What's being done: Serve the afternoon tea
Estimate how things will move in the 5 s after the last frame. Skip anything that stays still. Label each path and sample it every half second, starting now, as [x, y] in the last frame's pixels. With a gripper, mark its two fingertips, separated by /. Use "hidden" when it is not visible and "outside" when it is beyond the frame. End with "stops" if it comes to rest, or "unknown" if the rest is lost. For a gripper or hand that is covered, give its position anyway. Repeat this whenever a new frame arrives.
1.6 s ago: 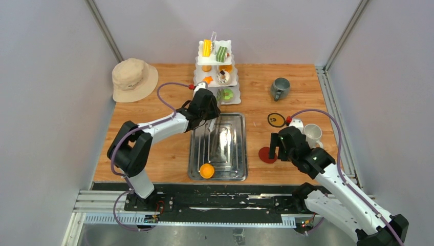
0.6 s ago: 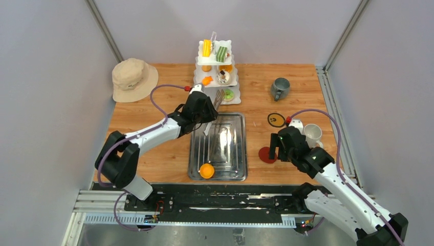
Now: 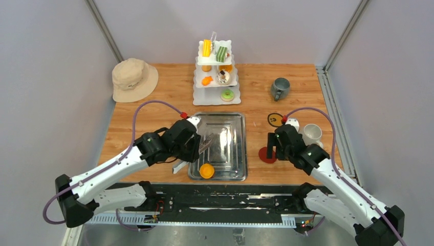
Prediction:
metal tongs: [193, 155] [184, 168] [180, 176] [182, 177] [188, 159] [197, 131] [200, 118] [196, 117] [193, 116] [182, 118] [175, 125]
round orange pastry: [207, 171] [207, 171] [207, 170] [208, 165] [210, 139] [211, 110] [211, 97] stops
robot's left gripper: [193, 154]/[199, 156] [178, 171]/[185, 173] [177, 175]/[184, 178] [182, 181]/[183, 182] [189, 154]/[191, 155] [199, 127]/[202, 126] [205, 118]/[207, 117] [203, 115]/[207, 113] [197, 115]/[203, 113] [173, 125]/[179, 123] [164, 116]/[180, 113]

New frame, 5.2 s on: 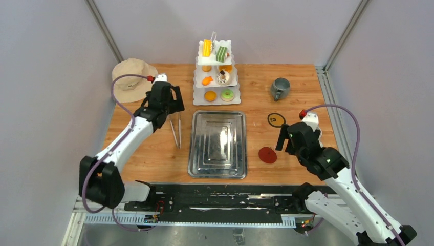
grey mug: [280, 88] [280, 88] [280, 88] [280, 88] [280, 88] [280, 88] [280, 88] [280, 91] [278, 99] [277, 107] [277, 113]
robot's left gripper: [162, 106]/[180, 103] [180, 117]/[199, 119] [184, 123]/[203, 126] [183, 123]/[201, 126] [180, 123]/[199, 127] [179, 125]/[198, 129] [177, 126]/[197, 129] stops
robot's right gripper: [280, 140]/[300, 143] [312, 133]/[330, 147] [317, 137]/[334, 152] [306, 134]/[321, 147] [306, 132]/[320, 145] [290, 118]/[307, 127] [274, 105]/[291, 110] [272, 101]/[282, 104] [277, 100]/[279, 101] [278, 115]/[281, 115] [277, 124]/[279, 124]

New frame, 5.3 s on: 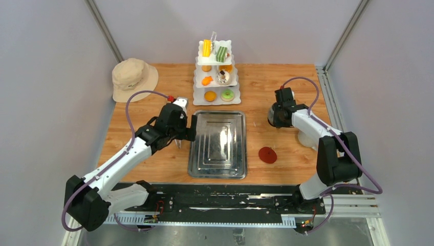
white mug: [311, 136] [311, 136] [311, 136] [311, 136] [312, 137] [314, 137] [310, 137] [289, 139] [273, 146] [269, 149] [270, 149]
robot's right gripper: [276, 124]/[281, 125] [286, 115]/[300, 118] [317, 127]/[329, 141] [312, 125]/[323, 140] [303, 134]/[313, 149] [304, 143]/[313, 150] [307, 148]/[310, 149] [285, 148]/[288, 148] [274, 154]/[277, 154] [270, 158]/[273, 157] [269, 160]/[278, 160]

